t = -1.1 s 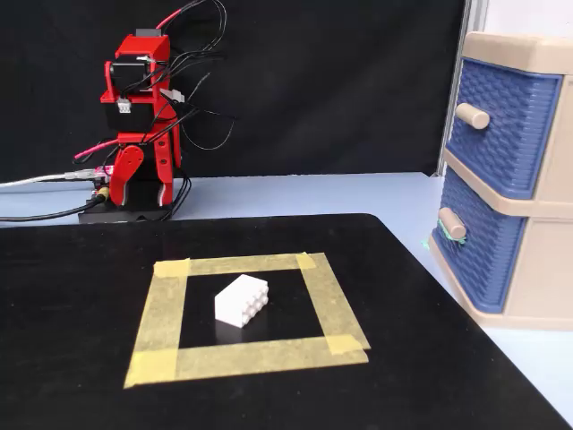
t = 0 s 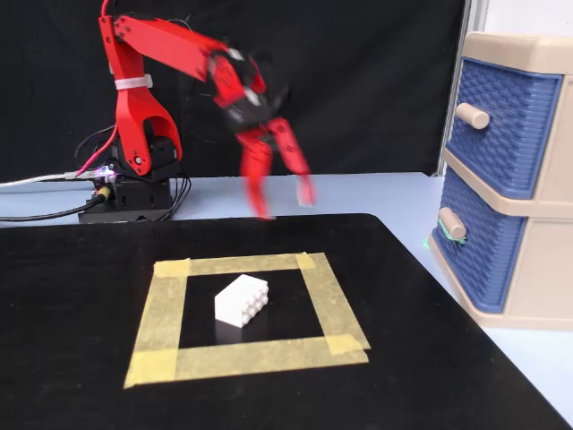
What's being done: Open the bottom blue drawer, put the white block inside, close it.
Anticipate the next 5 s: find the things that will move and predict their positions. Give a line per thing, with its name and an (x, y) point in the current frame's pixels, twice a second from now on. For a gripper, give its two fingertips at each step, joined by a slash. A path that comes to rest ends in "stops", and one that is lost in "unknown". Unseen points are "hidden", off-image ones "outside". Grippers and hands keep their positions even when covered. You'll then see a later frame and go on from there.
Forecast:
white block: (241, 300) (241, 300) (241, 300) (241, 300) (241, 300) (241, 300) (241, 300) (241, 300) (229, 276) (209, 236) (340, 163)
blue drawer with green-tied handle: (539, 236) (539, 236) (539, 236) (523, 235) (455, 232) (432, 230) stops
red robot gripper: (265, 219)/(308, 205) (406, 256)/(417, 209) (447, 239)/(454, 190) (430, 236)/(437, 207) (346, 234)/(359, 206) (272, 222)/(299, 191) (228, 247)/(273, 241) (216, 295)/(267, 301) (207, 279)/(260, 284) (189, 247)/(243, 247) (320, 177)/(365, 163)

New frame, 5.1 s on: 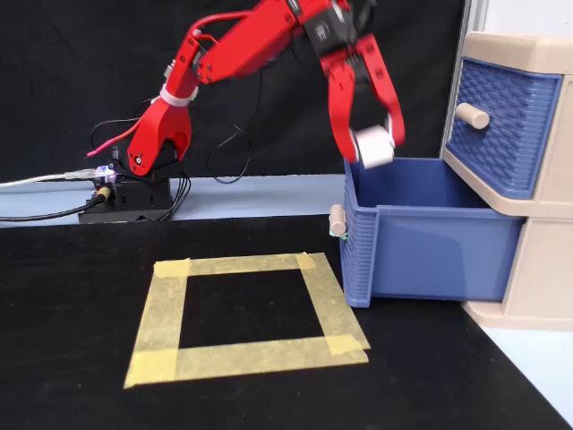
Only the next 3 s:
blue drawer with green-tied handle: (432, 230) (432, 230) (444, 231) (502, 233) (539, 236) stops
red robot gripper: (354, 161)/(397, 144) (349, 125)/(396, 100) (274, 197)/(323, 195) (362, 220)/(408, 210) (383, 228)/(426, 212) (272, 223)/(315, 213) (160, 218)/(203, 215)

